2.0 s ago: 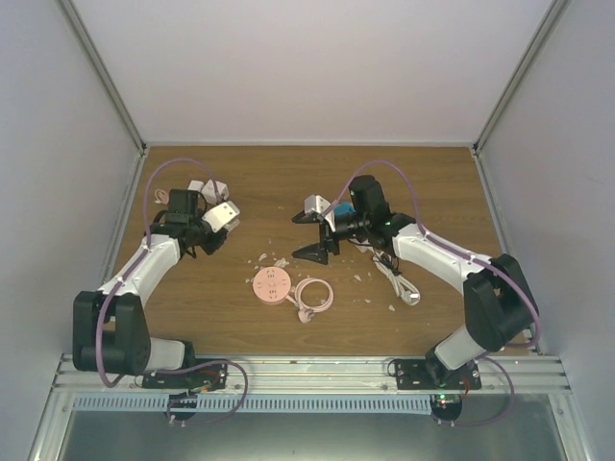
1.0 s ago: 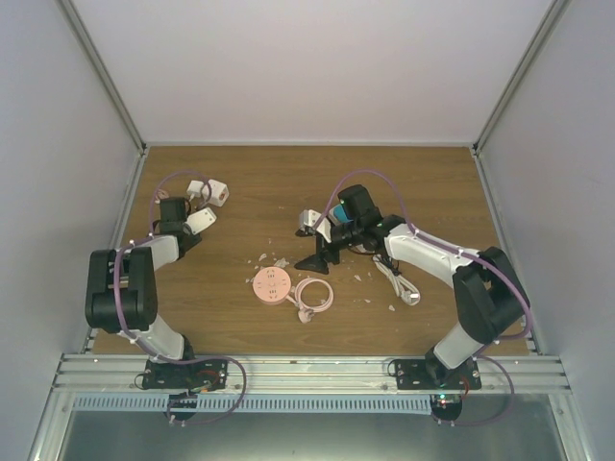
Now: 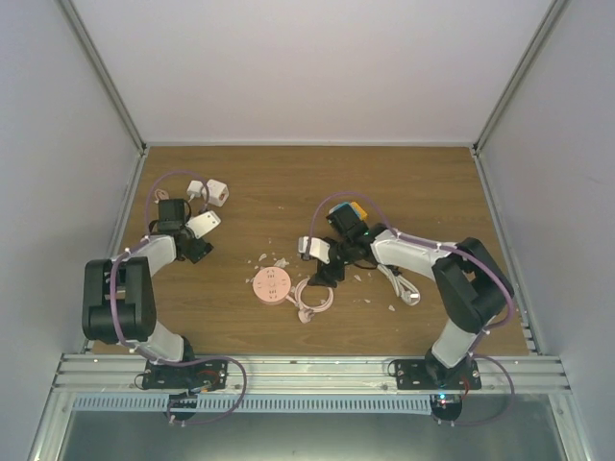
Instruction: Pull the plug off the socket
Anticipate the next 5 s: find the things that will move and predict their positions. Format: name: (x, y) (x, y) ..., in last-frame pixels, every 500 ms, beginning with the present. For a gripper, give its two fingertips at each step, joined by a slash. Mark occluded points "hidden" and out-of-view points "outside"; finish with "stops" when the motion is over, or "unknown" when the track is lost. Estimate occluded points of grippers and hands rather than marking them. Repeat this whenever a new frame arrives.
round pink socket: (272, 285) (272, 285) (302, 290) (332, 295) (377, 289) (424, 281) (440, 278) stops
white power strip: (353, 230) (353, 230) (353, 230) (354, 230) (358, 232) (362, 233) (363, 233) (363, 233) (363, 233) (360, 236) (336, 254)
blue plug adapter: (346, 213) (346, 213) (347, 214) (348, 215) (353, 218) (359, 220) (360, 221) (360, 221) (360, 221) (357, 224) (333, 245)
yellow cube adapter: (353, 217) (353, 217) (354, 218) (355, 219) (359, 221) (363, 222) (364, 222) (364, 222) (364, 222) (361, 224) (336, 244)
black plug with cable: hidden (361, 231) (362, 232) (362, 233) (368, 234) (375, 234) (377, 234) (377, 234) (377, 234) (374, 237) (351, 253)
robot's left gripper: (183, 221)/(204, 246) (188, 213)/(211, 237) (186, 205)/(210, 229) (185, 199)/(210, 224) (185, 195)/(210, 219) (185, 194)/(210, 218) (186, 195)/(211, 219) (188, 195)/(213, 219) (193, 191)/(219, 214) (195, 192)/(221, 214) (201, 195)/(226, 217)
robot's right gripper: (309, 284)/(310, 259) (310, 298)/(309, 270) (340, 303)/(341, 275) (382, 306)/(384, 286) (427, 285)/(432, 269) (460, 258)/(468, 244) (468, 247)/(478, 229) (445, 251)/(457, 223) (387, 243)/(397, 216) (367, 246)/(374, 224) (358, 249)/(362, 234)

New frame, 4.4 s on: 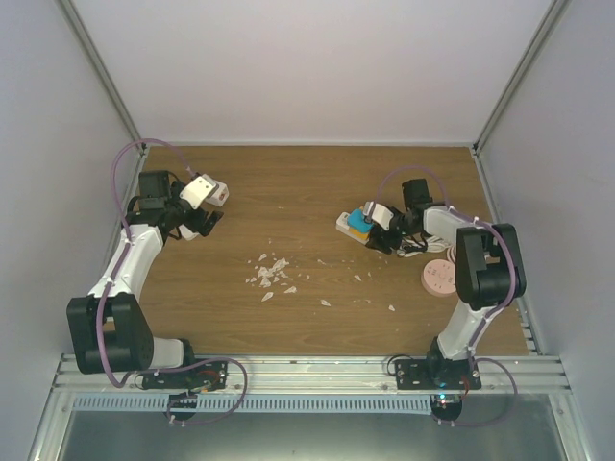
white power strip: (363, 233) (339, 252) (314, 270) (301, 281) (293, 287) stops
blue plug adapter: (360, 221) (336, 242) (312, 264) (301, 276) (296, 283) (295, 285) (294, 284) (294, 282) (293, 280) (291, 277) (288, 272)
yellow cube adapter: (364, 222) (339, 242) (314, 261) (301, 272) (295, 279) (293, 281) stops
black plug with cable: (377, 234) (354, 251) (332, 268) (320, 278) (314, 284) stops
robot's left gripper: (195, 192)/(221, 214) (201, 195)/(226, 217) (223, 208)/(240, 236) (274, 250)/(276, 287) (280, 254)/(278, 292) (291, 269)/(287, 306) (293, 267)/(293, 290) (291, 272)/(291, 288) (290, 275)/(290, 281) (288, 274)/(289, 280) (286, 268)/(286, 273)
robot's right gripper: (367, 246)/(374, 224) (359, 249)/(363, 233) (325, 276)/(323, 260) (307, 296)/(304, 279) (303, 305)/(298, 278) (299, 299)/(294, 270) (300, 298)/(295, 271) (297, 294)/(292, 268) (294, 292)/(291, 268) stops

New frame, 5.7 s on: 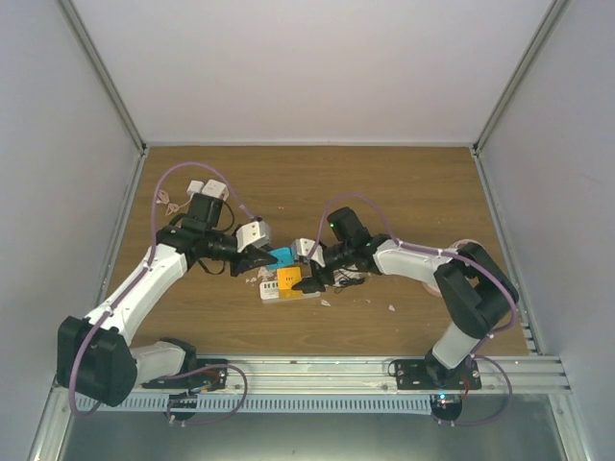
blue plug adapter: (280, 258) (282, 249) (277, 241) (272, 237) (272, 239) (270, 238) (269, 234) (269, 235) (271, 238) stops
robot's left gripper: (275, 255)/(276, 260) (276, 246)/(276, 251) (267, 235)/(267, 239) (265, 233)/(264, 237) (265, 237)/(264, 242) (263, 232)/(262, 236) (262, 232)/(261, 236) (262, 232)/(262, 236) (266, 238)/(266, 243) stops
robot's right gripper: (293, 288)/(290, 262) (294, 250)/(295, 219) (285, 249)/(282, 217) (281, 248)/(279, 218) (281, 245)/(280, 214) (277, 249)/(271, 218) (276, 254)/(270, 225) (271, 247)/(266, 218) (270, 244)/(268, 217) (273, 251)/(265, 216) (269, 252)/(264, 220)

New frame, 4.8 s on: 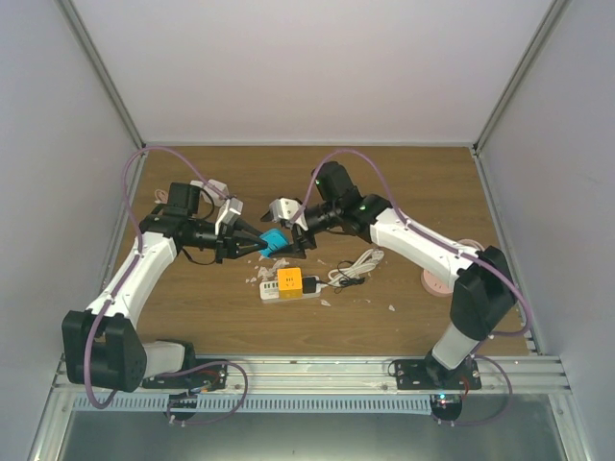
blue plug adapter: (274, 242) (272, 238) (266, 231) (247, 221) (231, 212) (225, 217) stops
robot's left gripper: (267, 241)/(267, 245) (266, 238)/(266, 243) (265, 232)/(266, 237) (243, 221)/(246, 225) (226, 212)/(229, 216) (220, 215)/(223, 218) (219, 214)/(231, 234) (240, 218)/(251, 249) (284, 258)/(283, 293) (291, 267)/(292, 299) (289, 271)/(290, 297)
robot's right gripper: (270, 254)/(263, 221) (269, 248)/(264, 218) (271, 236)/(267, 205) (285, 232)/(287, 193) (304, 208)/(317, 174) (315, 218)/(324, 186) (322, 245)/(327, 211) (321, 267)/(319, 234) (322, 273)/(318, 242) (322, 274)/(319, 244) (317, 279)/(314, 255)

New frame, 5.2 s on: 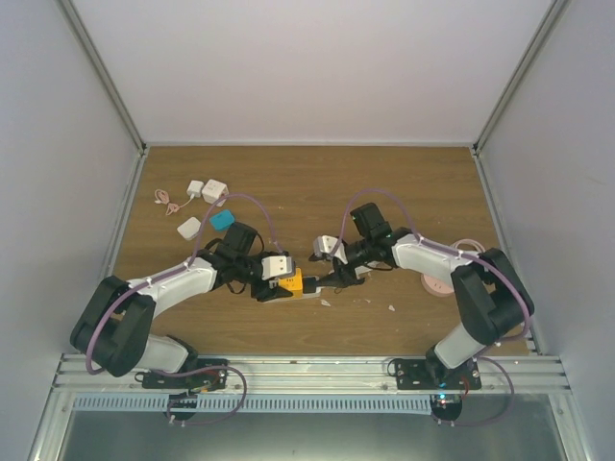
yellow cube adapter: (289, 282) (289, 282) (288, 278) (287, 272) (278, 254) (250, 237) (200, 240) hidden hidden (160, 259) (160, 259)
robot's left gripper: (291, 273)/(292, 295) (290, 273)/(292, 294) (288, 269)/(290, 290) (289, 263)/(291, 284) (278, 242)/(280, 263) (249, 225)/(254, 246) (196, 231)/(198, 253) (165, 243)/(162, 264) (161, 250)/(158, 268) (162, 244)/(159, 269) (181, 218)/(184, 250)
robot's right gripper: (314, 284)/(310, 261) (308, 290)/(304, 272) stops

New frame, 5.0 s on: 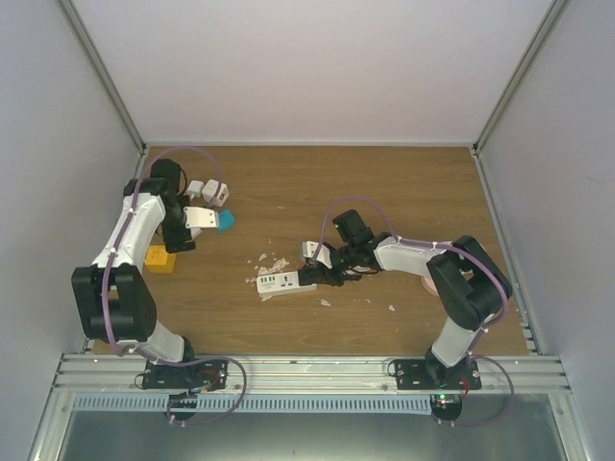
black plug with cable: (306, 277) (306, 277) (306, 277) (306, 277) (305, 275) (304, 270) (307, 262) (312, 237) (317, 206) (318, 184) (321, 185)
robot's left gripper: (186, 218)/(189, 250) (255, 241)/(261, 268) (272, 268)/(278, 289) (278, 270)/(283, 286) (281, 272)/(285, 286) (282, 273)/(286, 286) (283, 273)/(287, 286) (281, 261)/(287, 281) (288, 193)/(299, 224) (297, 178)/(310, 207) (313, 179)/(323, 202)
robot's right gripper: (303, 281)/(302, 273) (303, 281)/(302, 273) (303, 281)/(302, 273) (303, 281)/(302, 273) (303, 282)/(302, 274) (300, 275)/(299, 266) (305, 266)/(305, 258) (315, 242)/(316, 234) (317, 207)/(318, 201) (316, 183)/(319, 179) (317, 183)/(319, 181)

